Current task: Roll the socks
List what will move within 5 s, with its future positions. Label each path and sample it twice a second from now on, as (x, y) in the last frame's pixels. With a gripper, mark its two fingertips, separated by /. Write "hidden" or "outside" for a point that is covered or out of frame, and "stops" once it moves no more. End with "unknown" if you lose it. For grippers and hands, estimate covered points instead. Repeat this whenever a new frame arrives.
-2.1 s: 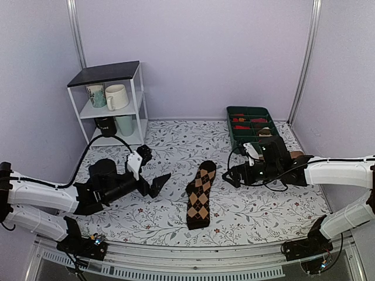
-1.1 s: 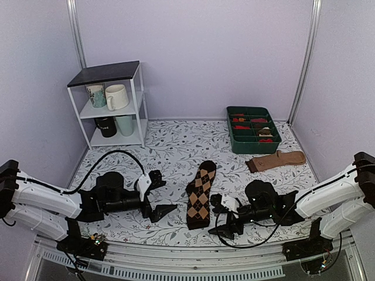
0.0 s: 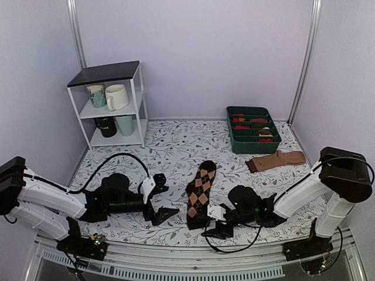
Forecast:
robot's left gripper: (169, 190)/(179, 212) (171, 191)/(179, 213) (177, 203)/(179, 224) (190, 210)/(190, 228) (193, 216)/(193, 229) (193, 217)/(194, 225) (193, 220)/(193, 220) stops
robot's right gripper: (202, 234)/(203, 220) (201, 223)/(201, 223) (202, 221)/(202, 221) (202, 221)/(202, 221) (201, 222)/(201, 222) (201, 222)/(201, 222) (200, 222)/(201, 222) (208, 219)/(210, 217) (201, 236)/(201, 230) (201, 233)/(201, 227) (201, 229)/(201, 223)

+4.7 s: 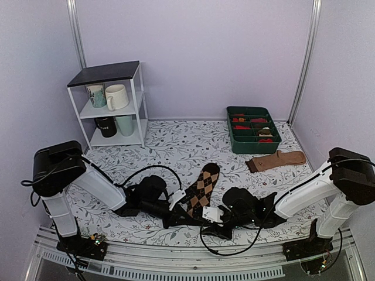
robot's left gripper: (193, 223)/(193, 223) (193, 223)/(193, 223) (193, 223)/(193, 223) (192, 223)/(192, 223) (180, 209)/(184, 222) (182, 219)/(182, 234) (191, 219)/(190, 235) (191, 213)/(192, 228) (190, 216)/(191, 230) (189, 214)/(190, 229) (193, 219)/(192, 233)
robot's right gripper: (201, 232)/(202, 226) (201, 226)/(202, 220) (201, 226)/(202, 219) (199, 221)/(200, 220) (198, 220)/(198, 220) (202, 219)/(202, 219) stops

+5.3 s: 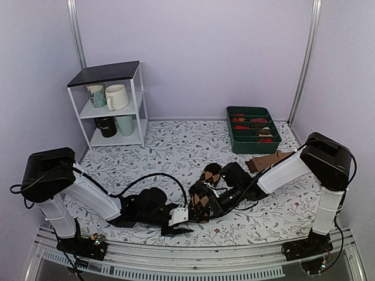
robot's left gripper: (193, 218)/(193, 232) (191, 215)/(192, 229) (193, 219)/(194, 228) (193, 222)/(193, 223) (191, 226)/(191, 226) (191, 227)/(191, 227) (192, 227)/(192, 228) (188, 217)/(189, 222) (185, 219)/(185, 228) (188, 215)/(189, 225) (194, 220)/(194, 220)
robot's right gripper: (202, 221)/(202, 221) (201, 221)/(201, 221) (201, 221)/(201, 221) (202, 222)/(202, 222) (212, 224)/(214, 218) (204, 229)/(205, 221) (199, 228)/(200, 223) (202, 222)/(202, 222) (199, 221)/(199, 221) (201, 222)/(201, 222) (203, 223)/(203, 223)

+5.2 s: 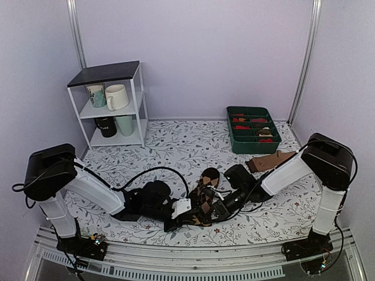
robot's left gripper: (194, 222)/(194, 222) (192, 226)/(192, 226) (193, 226)/(193, 226) (192, 226)/(192, 226) (186, 214)/(187, 222) (186, 217)/(186, 227) (188, 220)/(188, 229) (192, 224)/(192, 226) (195, 227)/(195, 227) stops
robot's right gripper: (204, 223)/(205, 222) (215, 222)/(216, 215) (206, 232)/(206, 222) (203, 228)/(204, 221) (202, 224)/(202, 223) (199, 226)/(199, 226) (199, 228)/(200, 228) (200, 229)/(200, 229) (213, 222)/(216, 218) (209, 234)/(211, 224) (201, 231)/(203, 221)

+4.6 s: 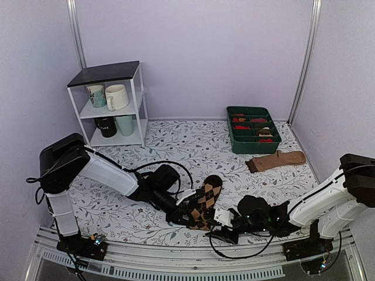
robot's left gripper: (194, 226)/(194, 226) (194, 227)/(194, 227) (194, 227)/(194, 227) (185, 216)/(186, 220) (185, 216)/(185, 227) (191, 219)/(191, 229) (192, 223)/(192, 230) (194, 227)/(194, 228) stops
robot's right gripper: (207, 233)/(209, 224) (201, 232)/(203, 222) (200, 230)/(201, 226) (202, 228)/(202, 226) (200, 228)/(200, 227) (199, 229)/(200, 228) (199, 230)/(200, 229) (203, 228)/(205, 226) (214, 227)/(217, 219) (202, 231)/(204, 221) (199, 231)/(201, 224)

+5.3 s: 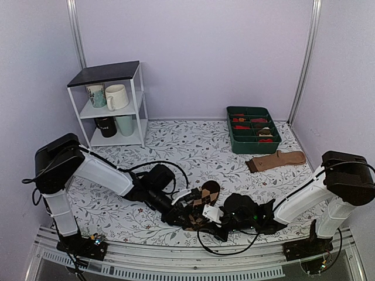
robot's left gripper: (191, 224)/(191, 227) (185, 219)/(184, 227) (184, 220)/(184, 231) (188, 223)/(188, 230) (192, 225)/(192, 226) stops
robot's right gripper: (199, 229)/(200, 227) (199, 226)/(200, 225) (196, 228)/(197, 227) (197, 229)/(198, 228) (206, 225)/(209, 220) (205, 228)/(208, 216) (199, 233)/(201, 220) (199, 230)/(201, 222) (201, 228)/(203, 214) (195, 232)/(197, 219) (194, 229)/(195, 221)

